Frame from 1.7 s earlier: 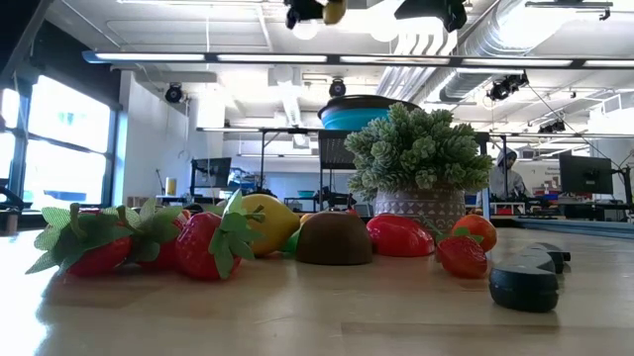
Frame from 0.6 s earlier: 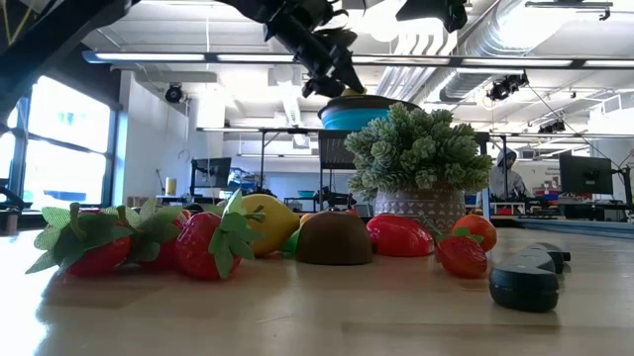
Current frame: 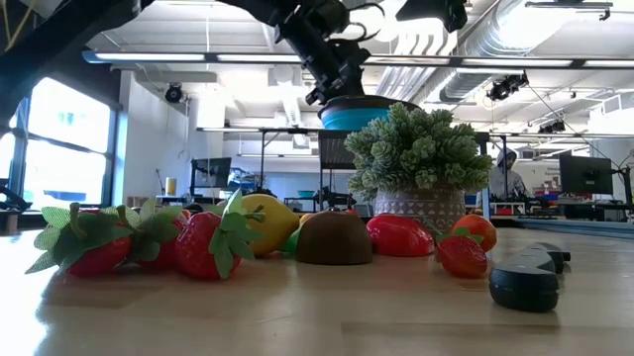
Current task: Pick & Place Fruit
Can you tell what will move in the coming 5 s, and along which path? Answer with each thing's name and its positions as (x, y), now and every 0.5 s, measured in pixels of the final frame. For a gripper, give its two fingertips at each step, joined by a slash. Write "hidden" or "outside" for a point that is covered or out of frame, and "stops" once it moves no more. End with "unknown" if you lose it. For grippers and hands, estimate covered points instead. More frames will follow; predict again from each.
robot's left gripper: (355, 116)/(366, 110) (356, 114)/(368, 107) (356, 114)/(368, 107) (355, 114)/(369, 106) (355, 114)/(369, 106) (362, 99)/(375, 90) (367, 93)/(372, 90) (365, 52)/(366, 50) (345, 14)/(345, 14) (334, 10)/(334, 9) (266, 15)/(266, 15)

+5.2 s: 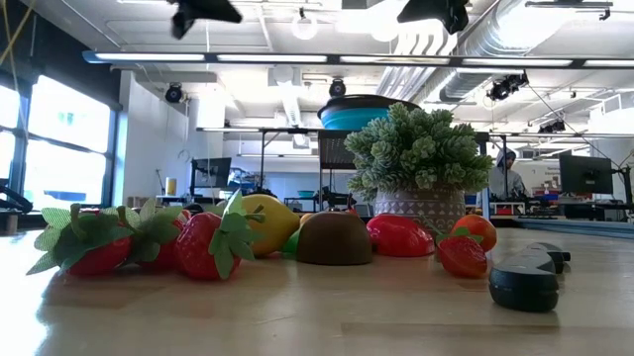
robot's left gripper: (241, 22)/(241, 22) (197, 63)/(197, 63) (182, 81)/(182, 81) (186, 85)/(186, 85) (187, 89)/(188, 89) (182, 110)/(199, 102) (176, 122)/(209, 113) (179, 132)/(215, 125) (193, 143)/(225, 130) (211, 151)/(242, 135) (218, 168)/(246, 153)

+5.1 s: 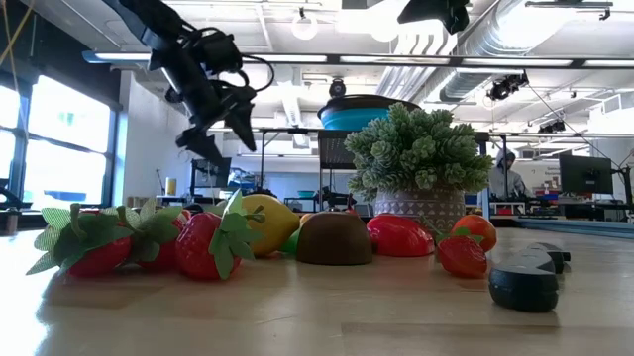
robot's left gripper: (227, 167)/(254, 150) (220, 161)/(246, 147) (218, 176)/(242, 164) (234, 191)/(255, 175) (228, 204)/(251, 191) (223, 205)/(246, 191) (229, 205)/(250, 197) (224, 218)/(247, 211) (222, 223)/(245, 218) (223, 223)/(239, 219) (221, 222)/(234, 218)

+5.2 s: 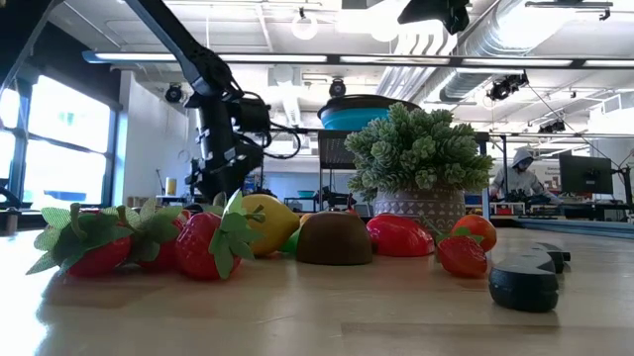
brown toy kiwi: (227, 206) (236, 146) (244, 94) (247, 73) (270, 45) (298, 42) (319, 58) (342, 61) (339, 81) (342, 85) (345, 88)
robot's left gripper: (221, 214)/(234, 209) (230, 161)/(242, 151) (239, 102)/(250, 85) (239, 89)/(249, 71) (276, 54)/(283, 32) (307, 63)/(314, 42) (321, 75)/(330, 57) (342, 78)/(352, 62) (336, 97)/(349, 86) (337, 97)/(350, 86) (341, 105)/(354, 94)
robot's right gripper: (398, 22)/(398, 22) (398, 22)/(398, 22) (398, 22)/(398, 22) (399, 24)/(399, 24) (399, 25)/(399, 25) (401, 30)/(401, 30) (403, 34)/(403, 34) (406, 38)/(406, 38) stops

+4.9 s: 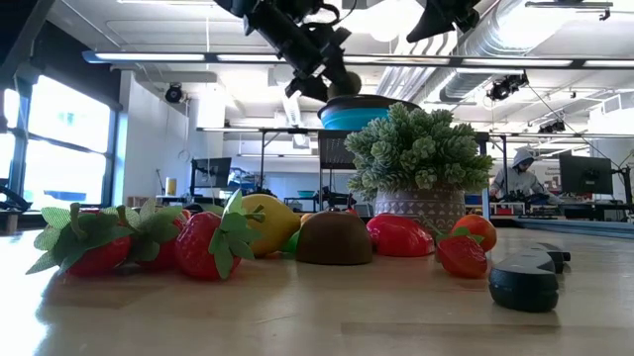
robot's left gripper: (340, 104)/(353, 94) (342, 102)/(356, 92) (340, 104)/(358, 90) (335, 86)/(346, 75) (287, 80)/(295, 74) (252, 102)/(256, 97) (243, 126)/(248, 121) (242, 136)/(250, 132) (243, 156)/(249, 151) (240, 184)/(245, 178) (239, 209)/(243, 207)

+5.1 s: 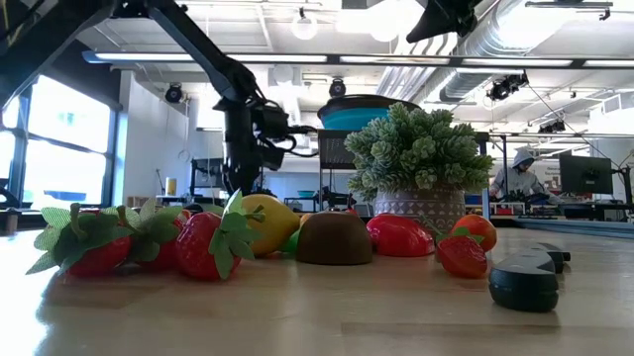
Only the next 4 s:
small red toy fruit: hidden hidden hidden hidden hidden hidden hidden (261, 150) (282, 104)
robot's left gripper: (240, 212)/(244, 210) (247, 212)/(252, 211) (243, 216)/(249, 216) (243, 219)/(250, 220) (245, 219)/(250, 219) (246, 219)/(250, 219) (239, 213)/(242, 213) (253, 164)/(257, 162) (279, 103)/(285, 101)

